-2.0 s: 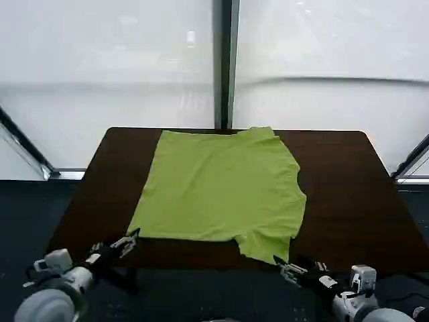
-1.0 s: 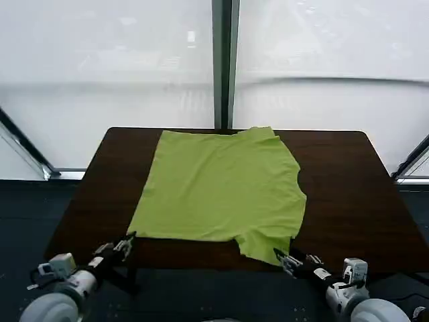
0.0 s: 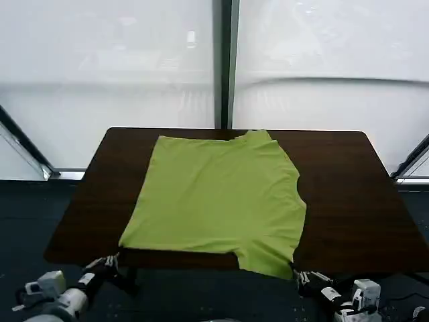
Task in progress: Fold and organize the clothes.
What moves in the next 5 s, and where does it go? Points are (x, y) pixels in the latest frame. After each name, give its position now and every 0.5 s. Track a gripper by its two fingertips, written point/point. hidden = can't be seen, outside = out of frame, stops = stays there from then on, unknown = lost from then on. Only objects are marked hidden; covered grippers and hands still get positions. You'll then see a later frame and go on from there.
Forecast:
lime green T-shirt: (220, 199) (219, 204) (220, 187) (223, 182) (223, 181) (223, 179) (223, 179) (223, 179) (223, 179) (221, 182) (217, 196)
left gripper: (122, 246)/(120, 248) (119, 243)/(117, 244) (123, 215)/(121, 217) (135, 192)/(133, 194) (142, 186)/(140, 187) (141, 179)/(139, 181) (144, 179)/(128, 184) (151, 204)/(129, 207) (149, 206)/(137, 210) (137, 209)/(135, 211) (126, 228)/(124, 230)
right gripper: (289, 262)/(292, 262) (289, 257)/(292, 258) (290, 217)/(292, 217) (292, 202)/(294, 203) (284, 185)/(286, 186) (282, 181)/(285, 181) (283, 189)/(299, 187) (288, 215)/(313, 213) (288, 224)/(304, 221) (297, 224)/(300, 224) (300, 234)/(303, 234)

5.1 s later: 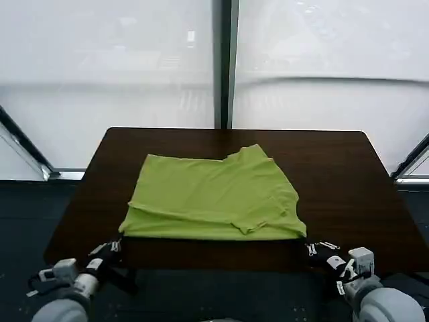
lime green T-shirt: (216, 199) (212, 208) (212, 208) (212, 208) (212, 208) (212, 208) (212, 208) (212, 208) (212, 208) stops
left gripper: (124, 232)/(122, 234) (123, 248)/(102, 252) (124, 215)/(98, 224) (141, 175)/(122, 179) (149, 162)/(138, 165) (147, 162)/(141, 166) (152, 158)/(147, 163) (150, 158)/(147, 162) (147, 157)/(145, 160) (142, 157)/(140, 159) (135, 162)/(133, 165)
right gripper: (301, 236)/(304, 236) (295, 254)/(312, 251) (295, 220)/(323, 216) (286, 168)/(309, 164) (266, 156)/(285, 155) (251, 158)/(267, 158) (251, 160)/(263, 160) (255, 160)/(262, 161) (259, 158)/(261, 159) (263, 148)/(265, 150) (271, 151)/(273, 153)

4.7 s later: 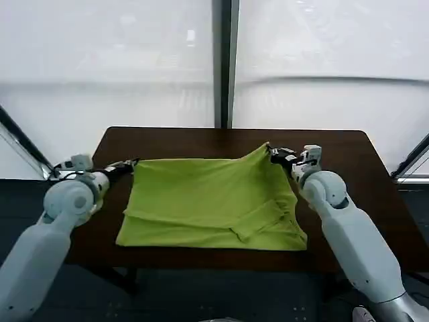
lime green T-shirt: (212, 203) (212, 205) (211, 214) (210, 221) (210, 222) (210, 222) (210, 223) (210, 223) (210, 223) (210, 220) (208, 215)
left gripper: (140, 158)/(138, 161) (131, 165)/(129, 168) (128, 196)/(126, 198) (126, 218)/(123, 221) (134, 207)/(126, 211) (142, 196)/(128, 201) (145, 190)/(130, 195) (140, 192)/(130, 195) (136, 194)/(130, 196) (133, 191)/(128, 193) (135, 181)/(122, 183)
right gripper: (266, 145)/(268, 147) (274, 155)/(276, 156) (275, 186)/(277, 188) (276, 210)/(280, 211) (280, 203)/(291, 203) (283, 196)/(301, 194) (285, 191)/(305, 190) (286, 192)/(299, 191) (287, 192)/(294, 192) (287, 188)/(293, 189) (286, 178)/(300, 178)

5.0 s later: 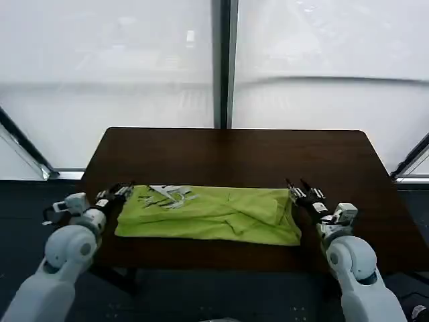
lime green T-shirt: (208, 215) (208, 215) (208, 215) (208, 215) (208, 215) (208, 215) (158, 214) (166, 214) (182, 211) (187, 211) (190, 212)
left gripper: (135, 181)/(122, 183) (127, 193)/(117, 197) (134, 210)/(122, 217) (141, 212)/(129, 220) (147, 210)/(136, 218) (138, 213)/(135, 216) (85, 211)/(82, 214) (117, 207)/(115, 209) (170, 197)/(168, 199) (190, 199)/(187, 201) (199, 200)/(193, 202)
right gripper: (286, 178)/(300, 178) (288, 180)/(312, 177) (290, 187)/(315, 182) (291, 188)/(316, 182) (290, 188)/(314, 183) (288, 186)/(314, 180) (287, 183)/(313, 178) (293, 184)/(320, 180) (315, 193)/(345, 193) (310, 195)/(340, 196) (300, 199)/(328, 198)

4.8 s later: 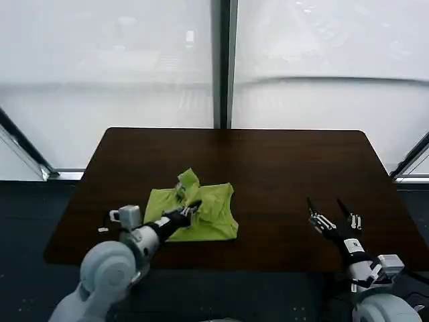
lime green T-shirt: (190, 211) (190, 212) (191, 213) (191, 214) (191, 214) (191, 214) (191, 214) (190, 214) (166, 208) (149, 207) (159, 212)
left gripper: (202, 201)/(199, 203) (195, 199)/(184, 200) (188, 198)/(169, 197) (180, 198)/(157, 197) (171, 199)/(148, 201) (161, 200)/(140, 205) (162, 204)/(146, 211) (158, 204)/(150, 210) (131, 194)/(128, 197) (147, 190)/(144, 193) (199, 195)/(192, 197)
right gripper: (308, 197)/(337, 198) (289, 202)/(316, 199) (270, 207)/(296, 200) (258, 210)/(283, 200) (257, 209)/(282, 200) (256, 208)/(281, 199) (256, 207)/(281, 198) (256, 207)/(280, 197) (255, 206)/(280, 198) (253, 209)/(279, 201) (248, 215)/(273, 208)

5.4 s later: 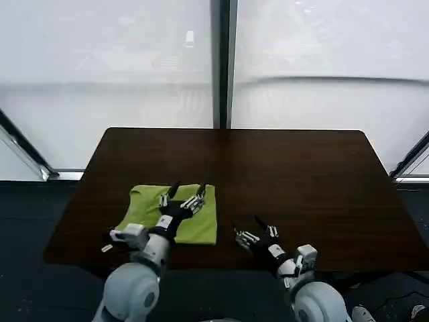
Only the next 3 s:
lime green T-shirt: (171, 214) (171, 214) (177, 213) (202, 205) (221, 199) stops
left gripper: (205, 182)/(180, 181) (176, 181)/(149, 182) (160, 186)/(133, 191) (159, 189)/(132, 193) (156, 193)/(129, 197) (141, 211)/(109, 213) (133, 244)/(99, 246)
right gripper: (231, 220)/(255, 215) (200, 204)/(221, 202) (211, 198)/(218, 202) (238, 192)/(242, 194) (261, 186)/(273, 185) (287, 205)/(315, 197) (298, 231)/(331, 224)

